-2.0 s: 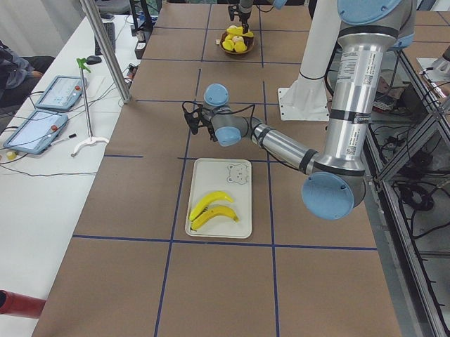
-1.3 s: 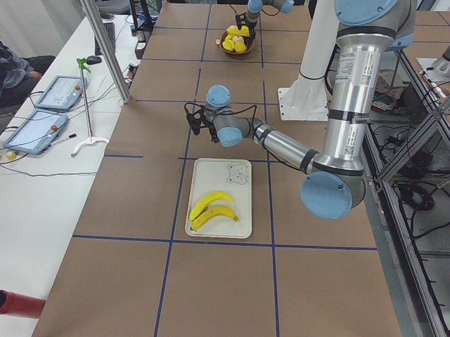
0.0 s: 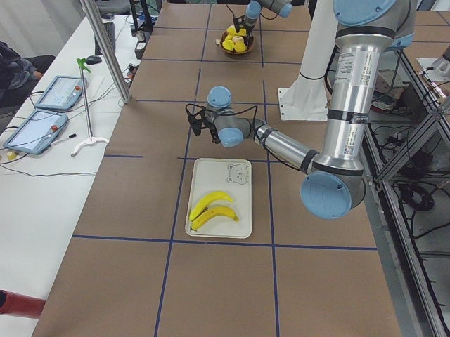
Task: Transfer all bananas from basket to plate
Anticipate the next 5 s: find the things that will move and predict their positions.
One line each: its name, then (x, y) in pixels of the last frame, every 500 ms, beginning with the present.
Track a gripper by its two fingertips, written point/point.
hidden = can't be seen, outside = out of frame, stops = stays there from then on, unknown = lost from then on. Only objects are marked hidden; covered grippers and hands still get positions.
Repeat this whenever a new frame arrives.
yellow banana: (236, 31) (236, 31) (236, 30) (235, 30) (232, 31) (228, 33) (226, 34) hidden hidden hidden (236, 79)
robot's left gripper: (214, 141)/(206, 124) (214, 141)/(206, 124) (214, 140)/(206, 124) (214, 140)/(206, 124) (214, 139)/(206, 123) (216, 138)/(208, 122) (221, 135)/(216, 119) (221, 114)/(217, 98) (218, 99)/(216, 82) (213, 94)/(212, 77) (214, 93)/(214, 75)
robot's right gripper: (249, 37)/(246, 26) (249, 35)/(246, 26) (248, 32)/(247, 26) (247, 29)/(246, 24) (243, 29)/(241, 23) (240, 35)/(238, 29) (237, 41)/(236, 37) (232, 55)/(231, 53) (235, 67)/(233, 66) (238, 76)/(236, 75) (243, 81)/(241, 81)

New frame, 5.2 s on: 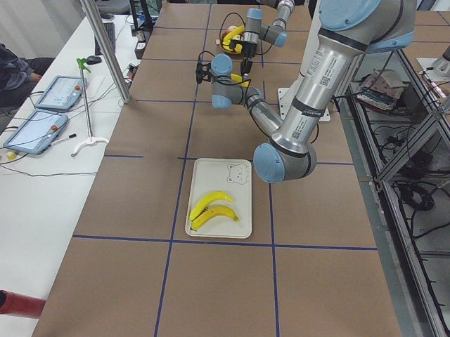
yellow banana: (236, 79) (235, 79) (235, 79) (234, 79) (234, 79) (234, 80) (232, 88) (231, 96) (228, 105) (220, 123) (213, 142)
robot's left gripper: (217, 91)/(217, 73) (226, 84)/(226, 66) (229, 84)/(228, 67) (228, 80)/(228, 73) (228, 79)/(228, 73) (228, 79)/(228, 73) (222, 91)/(222, 85) (216, 102)/(215, 96) (220, 106)/(219, 101) (214, 123)/(210, 119) (202, 151)/(197, 147)
robot's right gripper: (244, 81)/(242, 81) (244, 82)/(242, 82) (244, 82)/(243, 82) (244, 81)/(243, 81) (244, 81)/(243, 81) (245, 79)/(242, 79) (244, 79)/(241, 79) (245, 74)/(243, 72) (244, 65)/(243, 60) (238, 58)/(236, 51) (235, 49)/(233, 42)

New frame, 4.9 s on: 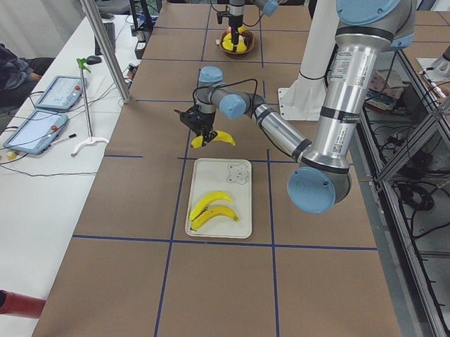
yellow banana: (213, 138) (211, 158) (208, 177) (208, 185) stops
robot's left gripper: (204, 145)/(199, 141) (198, 171)/(193, 167) (198, 189)/(193, 185) (200, 197)/(189, 187) (200, 186)/(186, 171) (210, 159)/(201, 142) (222, 142)/(217, 126) (225, 140)/(221, 123) stops
robot's right gripper: (235, 50)/(233, 43) (235, 47)/(234, 40) (235, 47)/(234, 40) (236, 47)/(234, 40) (235, 45)/(233, 37) (236, 35)/(232, 27) (240, 24)/(234, 16) (242, 22)/(235, 14) (246, 27)/(239, 19) (248, 31)/(240, 22) (248, 33)/(241, 26)

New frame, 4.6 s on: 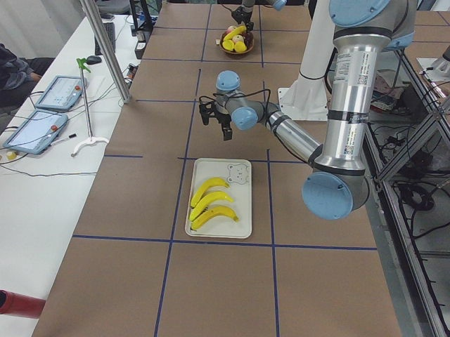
yellow banana: (234, 33) (234, 32) (233, 32) (232, 32) (231, 30) (230, 29) (227, 27) (223, 30) (219, 38) (223, 54) (225, 62)
robot's left gripper: (226, 140)/(221, 124) (226, 140)/(221, 124) (226, 140)/(221, 124) (226, 139)/(221, 123) (226, 139)/(221, 123) (226, 138)/(221, 122) (225, 130)/(220, 113) (223, 120)/(218, 103) (220, 110)/(217, 93) (218, 98)/(216, 81) (214, 89)/(212, 71)
robot's right gripper: (248, 32)/(241, 23) (248, 34)/(241, 27) (247, 34)/(241, 27) (245, 32)/(241, 28) (245, 31)/(241, 27) (245, 29)/(241, 25) (243, 29)/(239, 26) (237, 32)/(234, 30) (232, 43)/(230, 41) (235, 60)/(233, 59) (239, 70)/(237, 69)

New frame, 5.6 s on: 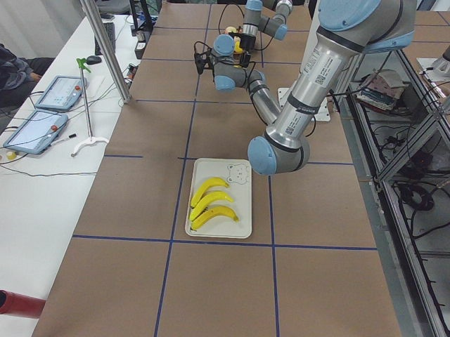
yellow banana: hidden hidden (231, 72) (231, 72) (231, 72) (231, 72) (231, 73) (229, 82) (226, 93) (224, 107) (222, 128)
robot's left gripper: (215, 81)/(211, 63) (221, 77)/(216, 61) (224, 78)/(220, 63) (224, 76)/(221, 62) (223, 73)/(221, 65) (224, 73)/(221, 65) (223, 75)/(221, 67) (219, 82)/(216, 75) (213, 95)/(210, 88) (214, 109)/(211, 103) (211, 136)/(206, 132)
robot's right gripper: (242, 76)/(240, 75) (243, 76)/(242, 76) (244, 76)/(242, 76) (244, 75)/(242, 75) (244, 75)/(242, 75) (244, 74)/(242, 74) (244, 72)/(241, 72) (242, 72)/(240, 72) (241, 71)/(240, 68) (236, 67)/(236, 61) (232, 59)/(230, 52)

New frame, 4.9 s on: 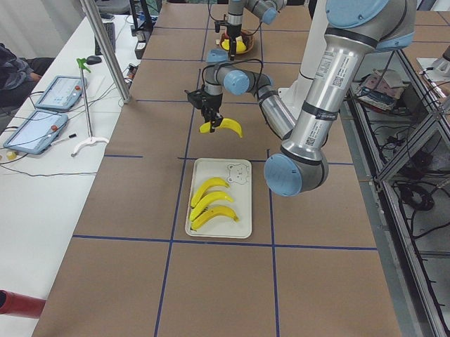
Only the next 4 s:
yellow banana: (223, 126) (217, 141) (211, 156) (206, 167) (202, 175) stops
robot's left gripper: (212, 131)/(208, 126) (208, 152)/(201, 148) (202, 166)/(195, 162) (197, 180)/(191, 175) (199, 186)/(188, 178) (201, 187)/(190, 172) (197, 190)/(194, 173) (192, 208)/(198, 189) (206, 237)/(213, 214)
robot's right gripper: (232, 60)/(231, 54) (230, 54)/(229, 47) (231, 53)/(229, 46) (231, 53)/(229, 46) (231, 53)/(229, 46) (229, 49)/(227, 42) (225, 35)/(222, 27) (226, 17)/(221, 11) (231, 5)/outside

